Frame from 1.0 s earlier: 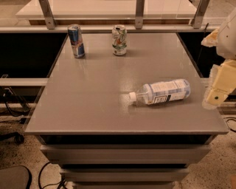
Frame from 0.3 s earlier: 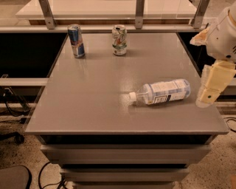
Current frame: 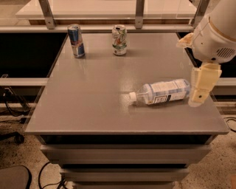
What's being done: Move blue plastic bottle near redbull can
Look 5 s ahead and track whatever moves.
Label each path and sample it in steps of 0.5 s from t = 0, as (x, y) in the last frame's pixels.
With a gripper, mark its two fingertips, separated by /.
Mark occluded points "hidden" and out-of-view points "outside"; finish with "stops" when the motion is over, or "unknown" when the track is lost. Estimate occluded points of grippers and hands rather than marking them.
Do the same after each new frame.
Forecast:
blue plastic bottle: (162, 92) (162, 92) (162, 92) (161, 92) (157, 90) (150, 89) (143, 87) (134, 85) (121, 78) (106, 70) (95, 65)
robot gripper: (194, 104)/(177, 45) (186, 103)/(162, 52) (177, 102)/(153, 63) (170, 98)/(152, 74) (166, 95)/(153, 78) (159, 93)/(146, 77) (153, 92)/(139, 76) (145, 89)/(130, 73) (130, 83)/(115, 68) (114, 74)/(100, 61) (103, 69)/(90, 56)

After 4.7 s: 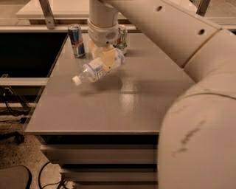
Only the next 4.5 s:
blue plastic bottle: (101, 67) (93, 63) (85, 60) (80, 57) (82, 56) (84, 55) (86, 56) (87, 58) stops
Red Bull can: (76, 41) (76, 41) (76, 41) (76, 41) (76, 41) (76, 41) (74, 39) (73, 37) (77, 38) (84, 38)
robot gripper: (108, 71)/(94, 58) (100, 68)/(87, 55) (92, 64)/(80, 52) (88, 61)/(76, 49) (90, 60)/(78, 48) (91, 59)/(80, 47) (96, 60)/(78, 38) (101, 62)/(75, 31) stops

